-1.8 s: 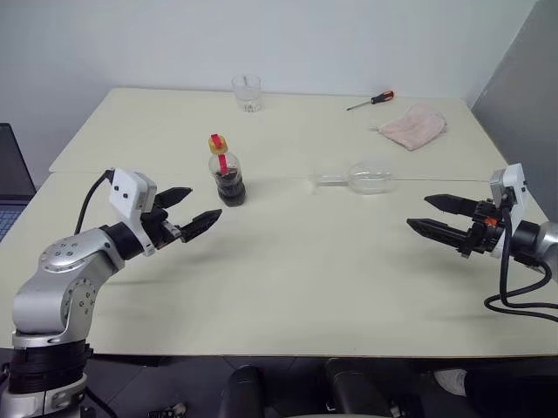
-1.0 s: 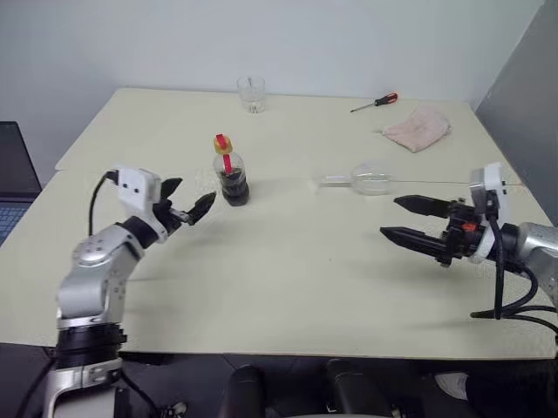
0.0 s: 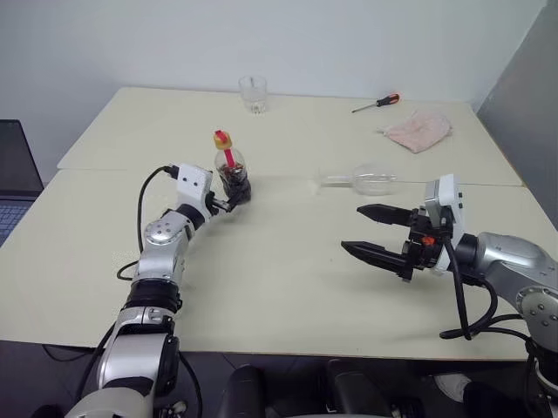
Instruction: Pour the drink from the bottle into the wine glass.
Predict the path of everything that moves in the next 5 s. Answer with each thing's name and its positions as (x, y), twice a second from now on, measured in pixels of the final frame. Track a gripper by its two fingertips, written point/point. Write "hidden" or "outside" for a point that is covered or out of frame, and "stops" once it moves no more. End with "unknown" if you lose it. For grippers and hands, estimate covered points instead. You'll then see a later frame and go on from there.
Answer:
plastic bottle of dark drink: (233, 172) (235, 172) (237, 172) (239, 170) (244, 164) (256, 182) (279, 214) (287, 223) (296, 231) (309, 230) (317, 233)
yellow bottle cap with red tape: (222, 139) (225, 140) (229, 140) (232, 138) (236, 133) (248, 150) (275, 183) (289, 193) (299, 202) (307, 196) (317, 199)
left gripper: (214, 177)/(246, 189) (219, 173)/(251, 184) (224, 170)/(257, 178) (230, 166)/(262, 172) (235, 161)/(261, 167) (245, 179)/(271, 188) (270, 209)/(296, 220) (280, 217)/(304, 229) (292, 224)/(313, 238) (315, 223)/(329, 239) (329, 226)/(339, 244)
right gripper: (357, 209)/(341, 243) (360, 208)/(343, 242) (363, 208)/(346, 240) (365, 208)/(348, 241) (368, 210)/(350, 243) (364, 196)/(342, 227) (346, 178)/(320, 206) (331, 181)/(304, 210) (328, 177)/(301, 206) (347, 178)/(323, 211) (347, 173)/(326, 211)

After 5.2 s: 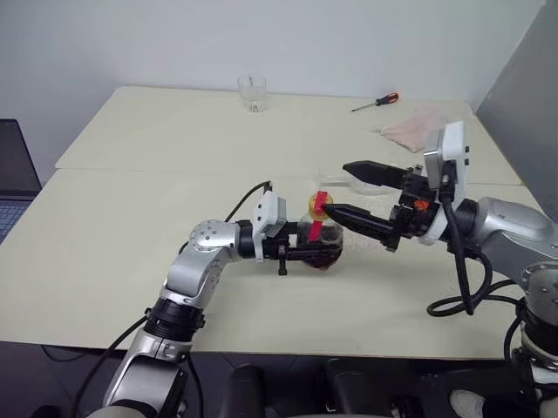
plastic bottle of dark drink: (320, 237) (320, 237) (321, 239) (322, 234) (324, 228) (326, 229) (327, 231) (327, 231) (326, 227) (328, 223) (340, 219)
yellow bottle cap with red tape: (321, 205) (322, 205) (325, 208) (328, 204) (330, 198) (333, 200) (336, 202) (337, 204) (334, 199) (333, 192) (344, 187)
left gripper: (331, 229)/(341, 249) (330, 229)/(341, 247) (330, 232)/(341, 250) (330, 227)/(342, 245) (330, 222)/(343, 239) (331, 223)/(343, 240) (332, 223)/(344, 240) (330, 224)/(342, 241) (330, 220)/(343, 236) (332, 216)/(345, 232) (345, 213)/(359, 227)
right gripper: (342, 166)/(321, 206) (330, 173)/(303, 206) (331, 176)/(303, 208) (341, 171)/(303, 193) (343, 181)/(302, 199) (338, 185)/(312, 204) (333, 189)/(322, 208) (326, 192)/(327, 212) (338, 161)/(330, 195) (350, 128)/(328, 169) (358, 136)/(316, 157)

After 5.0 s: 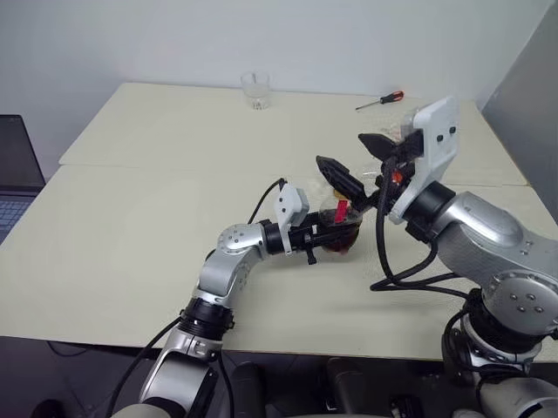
plastic bottle of dark drink: (340, 219) (337, 219) (336, 219) (338, 222) (326, 221) (325, 220) (330, 219) (332, 219) stops
yellow bottle cap with red tape: (344, 187) (343, 186) (342, 185) (346, 192) (332, 190) (331, 188) (337, 186) (341, 186) (342, 186) stops
left gripper: (345, 213)/(359, 227) (341, 213)/(354, 227) (341, 212)/(354, 226) (344, 215)/(356, 231) (329, 214)/(343, 227) (328, 213)/(342, 226) (333, 212)/(347, 226) (337, 212)/(350, 226) stops
right gripper: (358, 136)/(316, 157) (361, 172)/(322, 191) (348, 175)/(331, 185) (347, 177)/(337, 193) (345, 191)/(343, 196) (370, 158)/(358, 187) (356, 155)/(328, 184) (341, 144)/(305, 162) (342, 147)/(306, 165) (349, 152)/(314, 170) (359, 163)/(325, 183)

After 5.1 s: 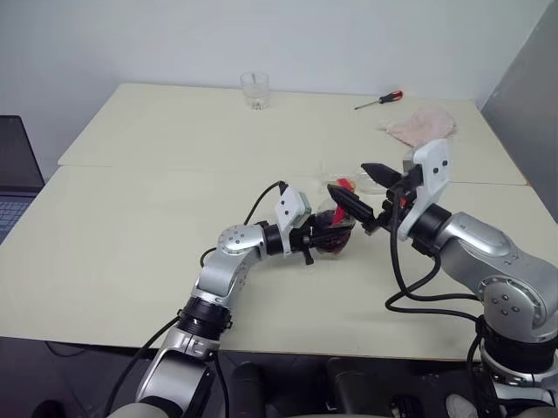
plastic bottle of dark drink: (335, 221) (334, 221) (334, 218) (334, 218) (335, 218) (336, 218) (336, 217) (336, 217) (350, 226) (347, 219) (343, 211)
yellow bottle cap with red tape: (344, 189) (342, 190) (342, 187) (342, 186) (344, 186) (345, 186) (344, 185) (345, 185) (366, 199) (360, 188) (354, 178)
left gripper: (340, 214)/(352, 229) (337, 214)/(350, 228) (337, 212)/(350, 226) (338, 212)/(351, 226) (338, 212)/(351, 226) (338, 212)/(351, 226) (338, 212)/(351, 226) (339, 212)/(352, 226) (352, 221)/(364, 239) (348, 215)/(361, 231) (346, 208)/(359, 223)
right gripper: (361, 165)/(327, 185) (360, 175)/(329, 199) (354, 173)/(324, 199) (353, 165)/(321, 190) (354, 162)/(321, 185) (355, 159)/(322, 181) (355, 165)/(327, 185) (343, 173)/(328, 185) (358, 187)/(351, 204) (351, 177)/(346, 194) (344, 167)/(340, 184)

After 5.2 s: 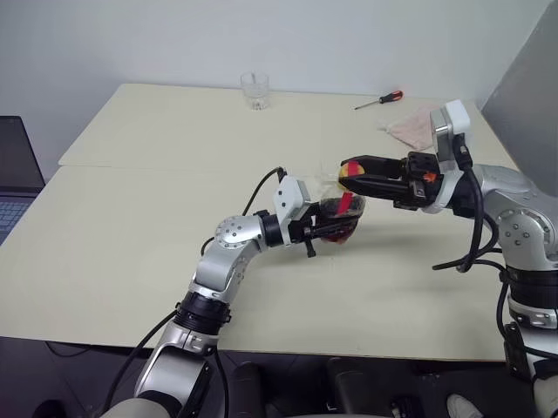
plastic bottle of dark drink: (342, 208) (340, 212) (338, 215) (339, 215) (341, 216) (340, 216) (339, 217) (337, 217) (314, 197) (272, 180) (229, 171)
yellow bottle cap with red tape: (352, 173) (349, 179) (346, 185) (349, 182) (352, 183) (352, 183) (352, 182) (399, 161) (481, 228) (500, 249) (501, 251)
left gripper: (344, 206)/(358, 219) (342, 208)/(356, 222) (339, 210)/(352, 225) (340, 210)/(353, 225) (342, 212)/(355, 227) (341, 212)/(354, 227) (340, 212)/(353, 227) (339, 212)/(352, 227) (310, 193)/(330, 205) (265, 178)/(288, 187) (219, 168)/(244, 173)
right gripper: (341, 163)/(338, 179) (345, 150)/(333, 173) (350, 132)/(327, 165) (343, 134)/(310, 159) (346, 141)/(313, 163) (354, 145)/(321, 168) (345, 162)/(328, 177) (391, 148)/(377, 157) (481, 220)/(466, 223) (513, 229)/(477, 227) (435, 196)/(396, 207)

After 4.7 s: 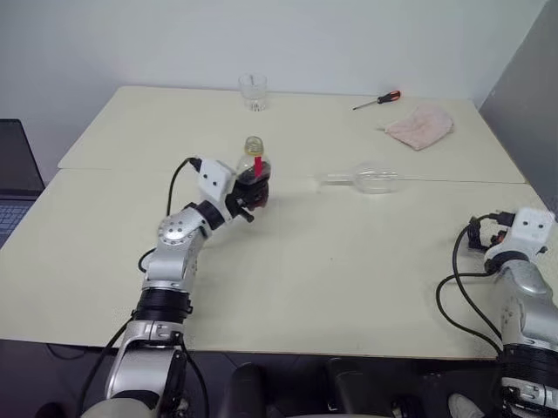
plastic bottle of dark drink: (254, 174) (212, 168) (194, 182) (191, 183) (188, 184) (184, 185) (172, 188) stops
clear wine glass: (357, 179) (357, 179) (357, 179) (357, 179) (357, 179) (357, 179) (357, 179) (357, 179) (357, 179) (354, 177) (345, 125)
left gripper: (246, 172)/(269, 180) (201, 165)/(227, 169) (182, 178)/(207, 180) (196, 195)/(224, 201) (210, 212)/(242, 223) (236, 226)/(269, 242) (249, 206)/(276, 233) (243, 206)/(270, 232) (244, 205)/(272, 231) (242, 205)/(270, 231) (222, 212)/(252, 234)
right gripper: (520, 225)/(473, 219) (378, 177)/(344, 199) (337, 189)/(311, 221) (342, 190)/(315, 210) (346, 190)/(319, 199) (341, 194)/(323, 188) (359, 186)/(347, 171) (341, 182)/(326, 163) (337, 181)/(323, 164) (337, 179)/(332, 172) (336, 154)/(326, 145)

